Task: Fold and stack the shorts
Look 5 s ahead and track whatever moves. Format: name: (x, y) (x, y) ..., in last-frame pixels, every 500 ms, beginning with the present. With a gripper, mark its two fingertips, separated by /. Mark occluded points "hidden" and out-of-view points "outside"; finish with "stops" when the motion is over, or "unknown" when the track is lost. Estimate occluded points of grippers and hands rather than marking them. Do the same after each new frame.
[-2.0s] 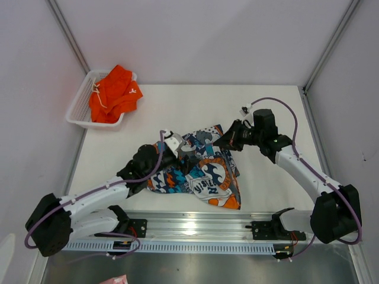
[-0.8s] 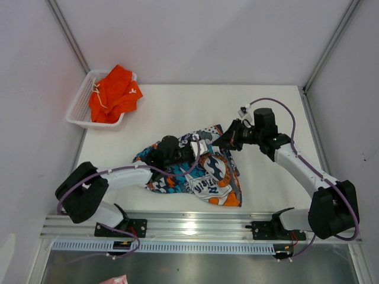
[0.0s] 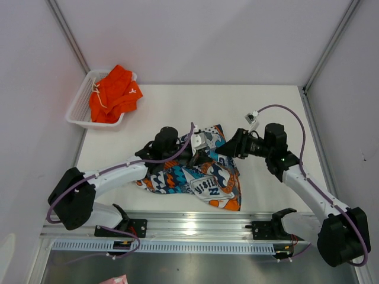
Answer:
patterned blue and orange shorts: (193, 168) (193, 168) (193, 168) (193, 168) (193, 168) (194, 168) (194, 168) (194, 168) (191, 153) (185, 127) (164, 154)
robot's left gripper: (212, 160)/(212, 160) (209, 153)/(209, 153) (212, 155)/(212, 155) (213, 157)/(213, 157) (191, 133)/(195, 138) (137, 140)/(153, 135) (126, 156)/(141, 147) (145, 153)/(148, 151) (146, 128)/(146, 128) (110, 106)/(110, 106) (59, 119)/(59, 119)
robot's right gripper: (216, 150)/(221, 151) (217, 154)/(222, 152) (211, 162)/(216, 160) (216, 158)/(217, 157) (234, 149)/(234, 149) (239, 167)/(239, 167) (239, 170)/(239, 170) (238, 170)/(238, 170) (237, 147)/(237, 147) (256, 110)/(256, 110) (285, 123)/(285, 123)

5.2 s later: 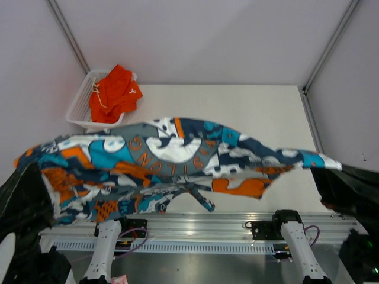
patterned blue and orange shorts: (155, 167) (177, 163) (182, 157) (189, 136) stops
robot's left gripper: (31, 152)/(31, 152) (112, 79)/(112, 79) (152, 106)/(152, 106) (147, 69)/(158, 62) (138, 95)/(153, 88) (141, 123)/(156, 117) (142, 139)/(158, 132) (135, 144)/(151, 136) stops
robot's right gripper: (309, 148)/(309, 148) (273, 97)/(273, 97) (254, 105)/(254, 105) (255, 79)/(263, 90) (248, 113)/(254, 118) (237, 138)/(237, 138) (231, 131)/(241, 136) (208, 160)/(219, 161) (205, 166)/(217, 168) (220, 160)/(224, 162) (238, 155)/(243, 158)

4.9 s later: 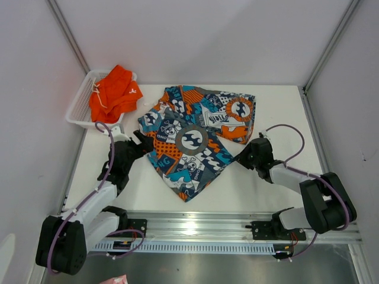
patterned blue and orange shorts: (192, 136) (192, 136) (192, 136) (193, 138) (199, 149) (199, 154) (195, 154) (190, 149) (189, 141) (191, 134) (191, 128)
robot's left gripper: (136, 145)/(152, 138) (130, 148)/(144, 138) (129, 149)/(143, 138) (129, 150)/(143, 139) (135, 154)/(149, 143) (139, 150)/(149, 141) (142, 150)/(142, 150) (127, 152)/(127, 152) (125, 143)/(125, 143) (127, 130)/(127, 130) (132, 113)/(132, 113)
robot's right gripper: (235, 157)/(237, 158) (214, 166)/(223, 165) (179, 198)/(186, 190) (185, 196)/(185, 196) (200, 216)/(200, 216) (200, 223)/(200, 223) (201, 225)/(201, 225) (216, 173)/(216, 173) (232, 127)/(232, 127) (227, 102)/(227, 102) (228, 101)/(228, 101)

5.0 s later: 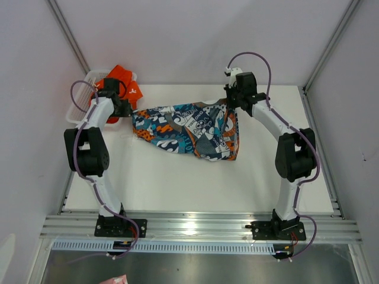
patterned blue and orange shorts: (191, 128) (198, 121) stops
robot's left gripper: (132, 113)/(132, 113) (134, 112)/(136, 94) (141, 105)/(149, 89) (152, 105)/(165, 95) (156, 114)/(169, 104) (161, 120)/(175, 113) stops
robot's right gripper: (228, 102)/(228, 102) (232, 93)/(233, 93) (229, 103)/(244, 103) (231, 123)/(239, 126) (229, 135)/(235, 139) (232, 131)/(240, 136) (232, 134)/(239, 139) (235, 140)/(235, 140) (240, 139)/(240, 139) (240, 146)/(247, 150) (236, 108)/(243, 112)

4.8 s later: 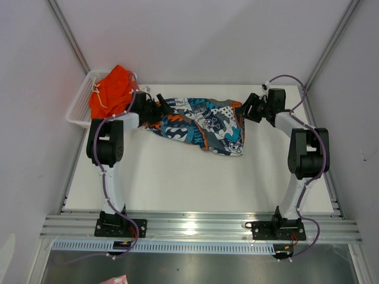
patterned blue and orange shorts: (198, 124) (198, 124) (198, 124) (199, 122) (200, 123) (199, 124) (199, 124) (201, 128) (207, 138) (213, 146) (214, 145)
robot's left gripper: (162, 119)/(174, 112) (162, 119)/(174, 112) (162, 119)/(175, 112) (162, 119)/(175, 112) (162, 119)/(175, 112) (161, 121)/(174, 114) (157, 124)/(171, 117) (155, 125)/(169, 118) (150, 134)/(165, 126) (147, 150)/(162, 141) (146, 157)/(159, 147)
robot's right gripper: (237, 112)/(244, 116) (237, 105)/(243, 110) (234, 102)/(238, 106) (234, 103)/(234, 103) (245, 101)/(247, 103) (245, 95)/(252, 102) (204, 112)/(205, 113) (190, 134)/(190, 135) (201, 160)/(201, 160) (211, 161)/(214, 162) (190, 156)/(202, 154)

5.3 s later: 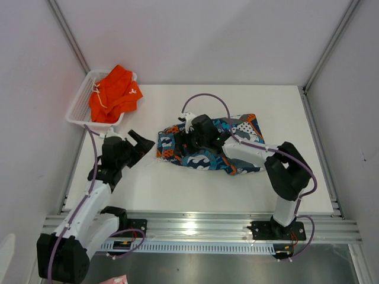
patterned blue and orange shorts: (213, 145) (213, 145) (213, 145) (212, 144) (211, 145) (211, 147) (212, 146) (212, 146) (212, 147) (207, 145) (198, 142)
robot's left gripper: (141, 155)/(153, 143) (141, 165)/(153, 151) (136, 163)/(147, 149) (135, 164)/(146, 151) (145, 167)/(155, 154) (156, 161)/(166, 150) (159, 158)/(170, 148) (165, 155)/(171, 147) (166, 152)/(168, 149) (166, 147)/(166, 147) (151, 131)/(152, 131)
robot's right gripper: (175, 153)/(187, 146) (168, 156)/(179, 150) (163, 162)/(175, 154) (167, 156)/(170, 154) (169, 157)/(169, 157) (168, 164)/(168, 164) (169, 161)/(169, 161) (168, 163)/(168, 162) (167, 169)/(173, 165) (184, 156)/(187, 155) (201, 152)/(201, 152)

